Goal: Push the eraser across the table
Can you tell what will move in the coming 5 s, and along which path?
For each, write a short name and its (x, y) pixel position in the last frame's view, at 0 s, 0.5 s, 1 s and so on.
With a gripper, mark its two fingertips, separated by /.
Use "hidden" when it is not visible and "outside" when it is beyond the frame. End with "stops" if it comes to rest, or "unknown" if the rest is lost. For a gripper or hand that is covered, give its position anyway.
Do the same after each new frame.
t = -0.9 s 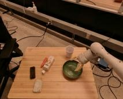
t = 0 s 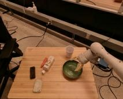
robot's right gripper: (75, 71)/(71, 60) (75, 71)/(71, 60) (74, 69)/(71, 61) (72, 61)/(72, 60) (56, 62)/(56, 62) (51, 66)/(50, 66) (49, 65)/(48, 64) (41, 64)/(40, 64) (38, 66)/(38, 65) (38, 68)/(37, 67) (37, 71)/(36, 71)

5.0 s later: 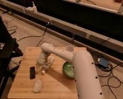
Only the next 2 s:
black rectangular eraser: (33, 73) (32, 73) (28, 73) (25, 73) (22, 73)
robot's right gripper: (37, 71)/(36, 71) (35, 73)/(35, 73) (30, 72)/(29, 72) (24, 71)/(24, 71) (20, 71)/(20, 71)

